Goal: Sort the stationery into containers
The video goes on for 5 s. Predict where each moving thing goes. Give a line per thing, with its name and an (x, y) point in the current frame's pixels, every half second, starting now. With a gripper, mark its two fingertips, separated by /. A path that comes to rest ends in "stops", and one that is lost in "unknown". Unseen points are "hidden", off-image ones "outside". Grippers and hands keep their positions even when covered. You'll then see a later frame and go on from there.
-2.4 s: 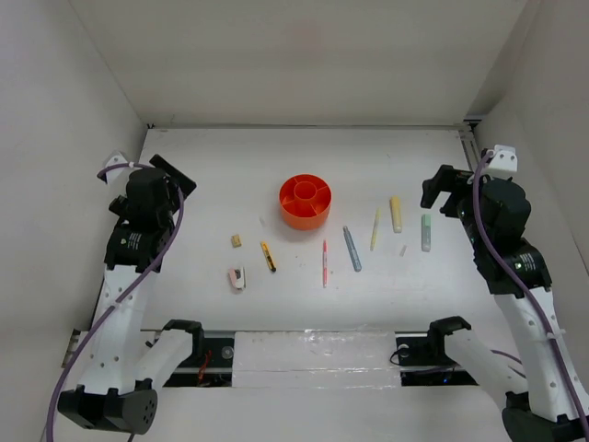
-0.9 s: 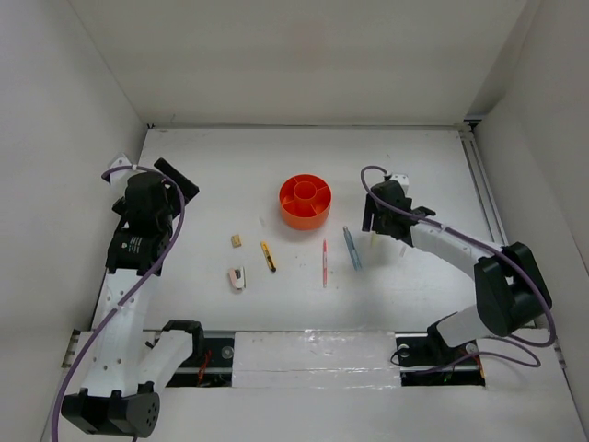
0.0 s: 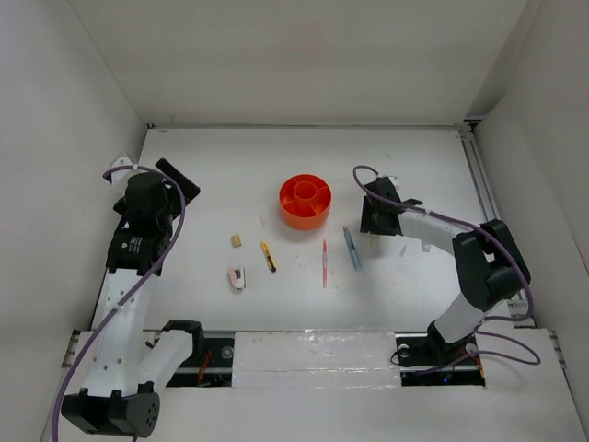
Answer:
thin yellow highlighter pen: (375, 229) (374, 229) (373, 223) (377, 199) (382, 200) (386, 201) (388, 201) (389, 201) (369, 208) (316, 226) (294, 228)
clear pen cap: (262, 221) (262, 221) (262, 221) (262, 221) (262, 221) (262, 221) (261, 223) (260, 224) (249, 209) (258, 180) (270, 171)
robot's left gripper: (159, 206)/(188, 181) (160, 206)/(189, 181) (171, 202)/(200, 179) (233, 218)/(259, 200) (245, 225)/(263, 213) (251, 222)/(263, 215) (253, 224)/(261, 220) (256, 223)/(258, 222) (251, 219)/(252, 218) (251, 164)/(252, 164) (269, 166)/(270, 166)
robot's right gripper: (367, 228)/(382, 230) (370, 229)/(374, 230) (375, 227)/(375, 227) (381, 201)/(381, 201) (388, 201)/(388, 201) (387, 203)/(387, 203) (389, 202)/(389, 202) (391, 203)/(391, 203) (373, 209)/(373, 209) (313, 230)/(313, 230) (290, 227)/(290, 227)

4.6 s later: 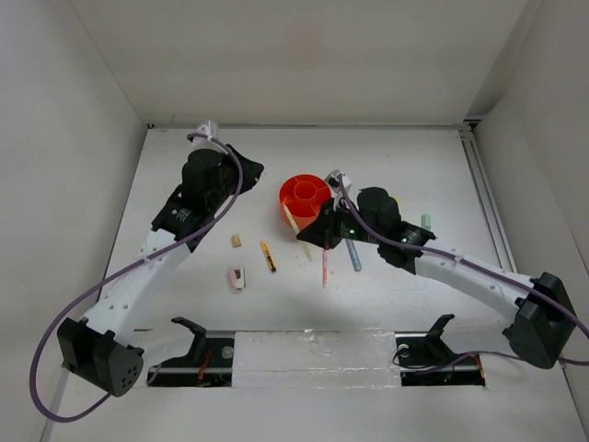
thin yellow highlighter pen: (297, 232) (292, 226) (289, 222) (290, 218) (291, 213) (291, 213) (290, 213) stops
clear pen cap: (264, 169) (273, 171) (278, 173) (279, 174) (280, 176) (281, 177) (279, 176) (276, 175) stops
robot's left gripper: (260, 166)/(261, 165) (271, 165)/(272, 165) (274, 168)/(275, 168) (275, 170)/(276, 169) (277, 170)/(278, 170) (277, 171)/(278, 170) (276, 171)/(277, 170) (273, 169)/(274, 169) (273, 170)/(274, 169) (269, 167)/(270, 167) (268, 166)/(269, 166)
robot's right gripper: (298, 234)/(298, 234) (289, 225)/(289, 225) (288, 224)/(288, 224) (291, 219)/(291, 219) (291, 216)/(291, 216) (291, 217)/(291, 217) (290, 217)/(290, 217) (290, 216)/(290, 216) (287, 214)/(287, 214) stops

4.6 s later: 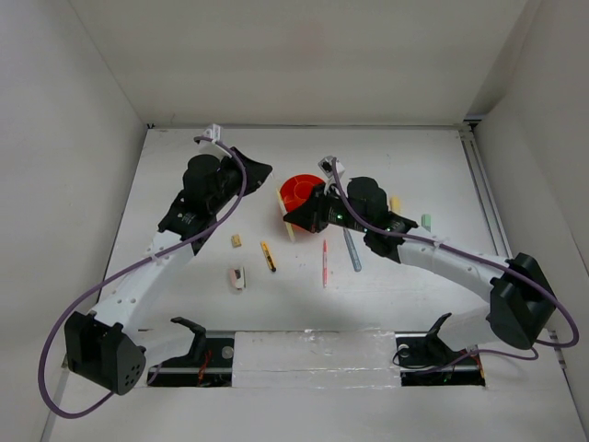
robot's right gripper: (285, 216)/(285, 216) (284, 217)/(284, 217) (285, 214)/(285, 214) (284, 212)/(284, 212) (284, 212)/(284, 212) (283, 214)/(283, 214) (283, 214)/(283, 214) (283, 214)/(283, 214) (282, 212)/(282, 212) (281, 208)/(281, 208) (285, 202)/(285, 202)

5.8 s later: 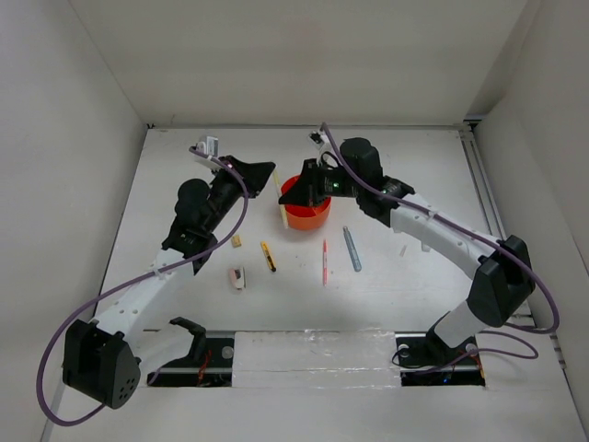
thin yellow highlighter pen: (281, 199) (276, 190) (280, 181) (316, 169) (327, 172) (327, 178) (327, 184) (326, 193) stops
clear pen cap: (275, 170) (271, 163) (274, 156) (313, 148) (327, 152) (329, 158) (329, 165) (331, 176) stops
robot's left gripper: (273, 164)/(274, 164) (270, 160)/(271, 160) (261, 170)/(284, 168) (224, 181)/(253, 166) (228, 190)/(259, 177) (233, 192)/(263, 180) (234, 192)/(264, 180) (235, 192)/(265, 180) (232, 194)/(262, 180) (269, 218)/(303, 209) (300, 255)/(331, 255)
robot's right gripper: (281, 197)/(281, 197) (279, 193)/(279, 193) (271, 184)/(271, 184) (315, 172)/(315, 172) (327, 172)/(327, 172) (327, 186)/(327, 186) (325, 192)/(327, 191) (323, 202)/(339, 190) (377, 160)/(408, 162) (394, 205)/(427, 209) (407, 222)/(438, 232)

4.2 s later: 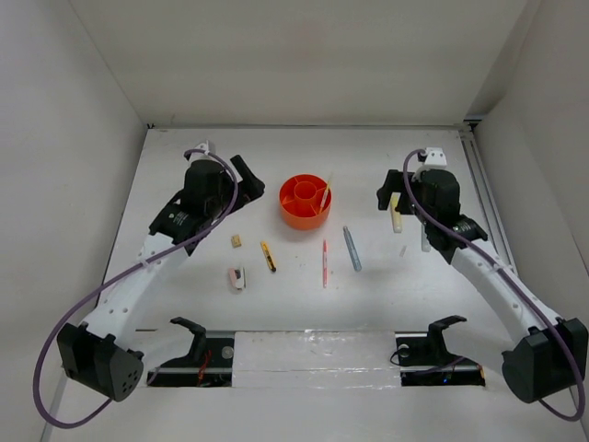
robot's left gripper: (233, 199)/(262, 184) (288, 241)/(323, 238) (301, 258)/(331, 259) (309, 266)/(330, 267) (319, 265)/(325, 266) (321, 266)/(322, 266) (323, 250)/(324, 251) (326, 260)/(327, 261) (327, 257)/(329, 257) stops
robot's right gripper: (379, 191)/(410, 192) (400, 215)/(432, 223) (406, 231)/(435, 240) (403, 235)/(428, 244) (400, 236)/(423, 243) (393, 238)/(421, 248) (395, 247)/(416, 256) (396, 247)/(413, 254) (399, 246)/(412, 252) (405, 249)/(408, 251) (404, 246)/(404, 246)

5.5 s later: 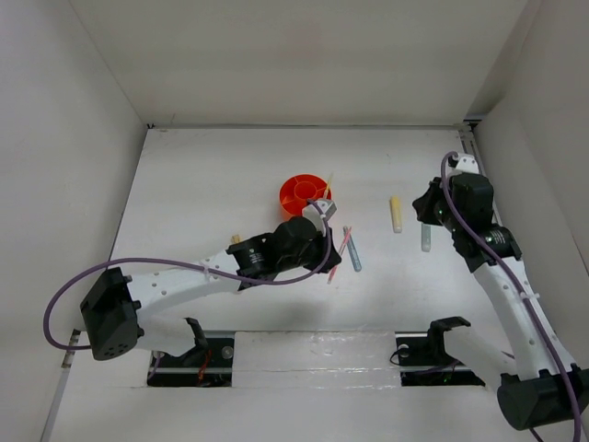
thin pink highlighter pen: (340, 255) (346, 258) (352, 262) (357, 259) (362, 254) (366, 249) (365, 247) stops
clear pen cap: (413, 204) (404, 204) (395, 204) (389, 204) (384, 205) stops
robot's left gripper: (338, 258)/(340, 258) (339, 264)/(340, 265) (350, 267)/(351, 268) (358, 262)/(359, 263) (365, 252)/(366, 253) (365, 252)/(366, 253) (363, 248)/(364, 249) stops
robot's right gripper: (417, 202)/(417, 202) (414, 205)/(414, 205) (396, 201)/(396, 201) (396, 199)/(396, 199) (382, 205)/(382, 205) (381, 204)/(381, 204) stops

